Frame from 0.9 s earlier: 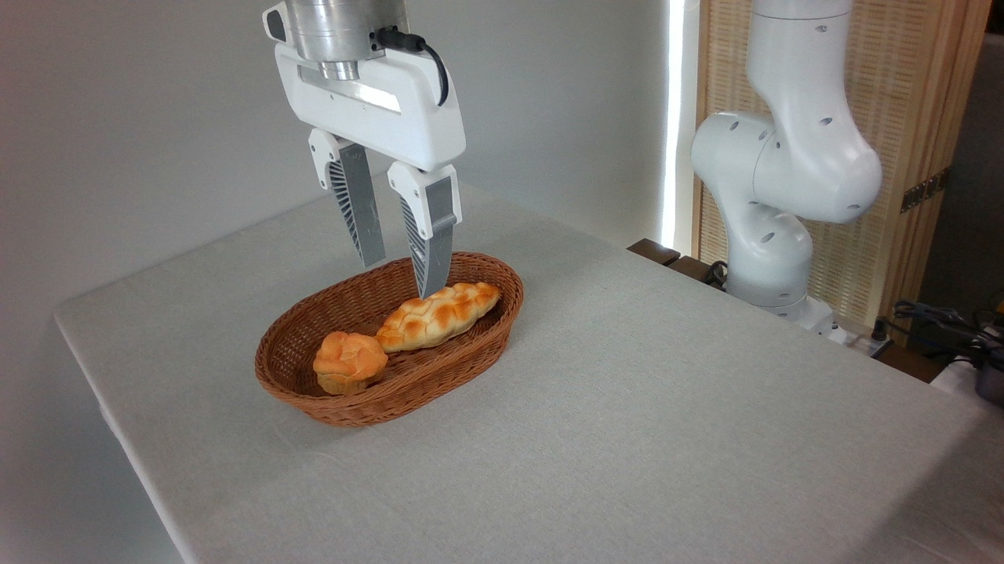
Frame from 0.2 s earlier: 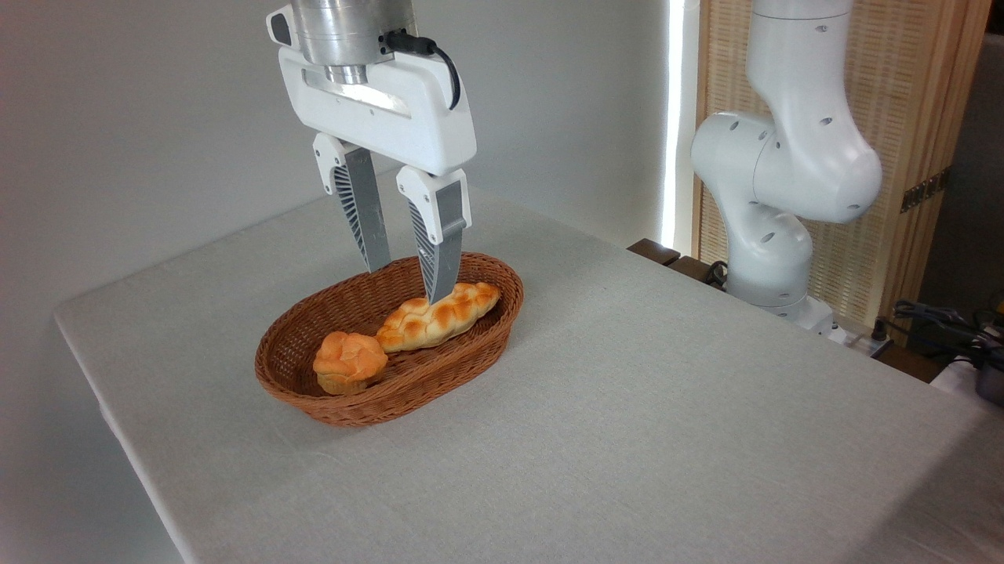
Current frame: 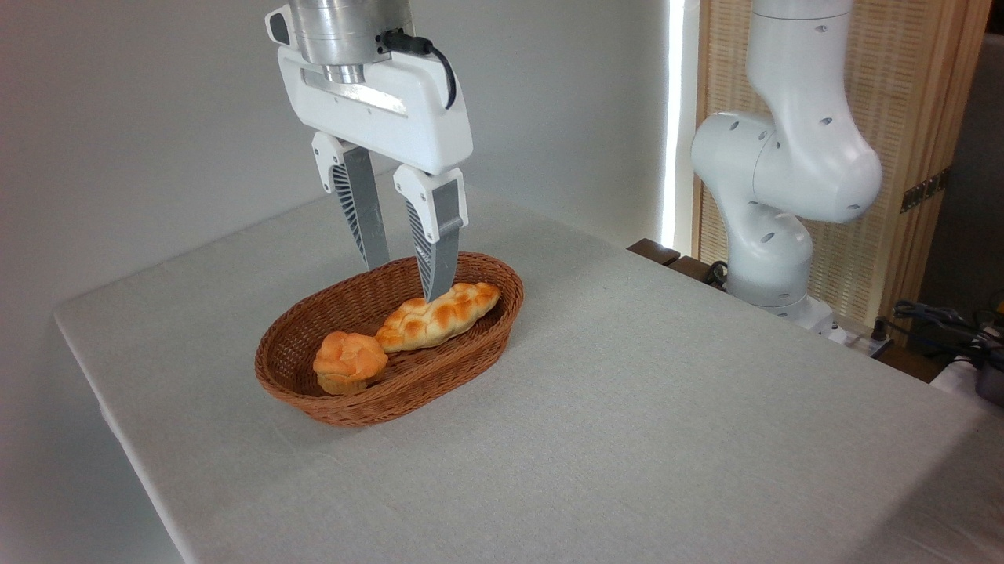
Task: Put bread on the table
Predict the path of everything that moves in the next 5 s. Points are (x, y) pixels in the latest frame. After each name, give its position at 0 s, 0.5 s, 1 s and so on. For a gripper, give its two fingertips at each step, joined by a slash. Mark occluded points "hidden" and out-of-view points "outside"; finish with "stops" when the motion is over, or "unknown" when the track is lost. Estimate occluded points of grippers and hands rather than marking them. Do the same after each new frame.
orange muffin: (350, 362) (350, 362) (350, 362) (345, 361) (344, 362) (344, 361) (349, 345) (377, 319) (416, 403) (453, 476) (475, 498)
white gripper with grey fingers: (375, 269)/(431, 302) (347, 293)/(387, 328) (338, 330)/(369, 368) (335, 348)/(363, 389) (334, 354)/(355, 385) (334, 353)/(353, 382) (339, 337)/(354, 356) (363, 313)/(386, 331) (403, 395)/(439, 428) (440, 463)/(491, 509) (452, 437)/(517, 481)

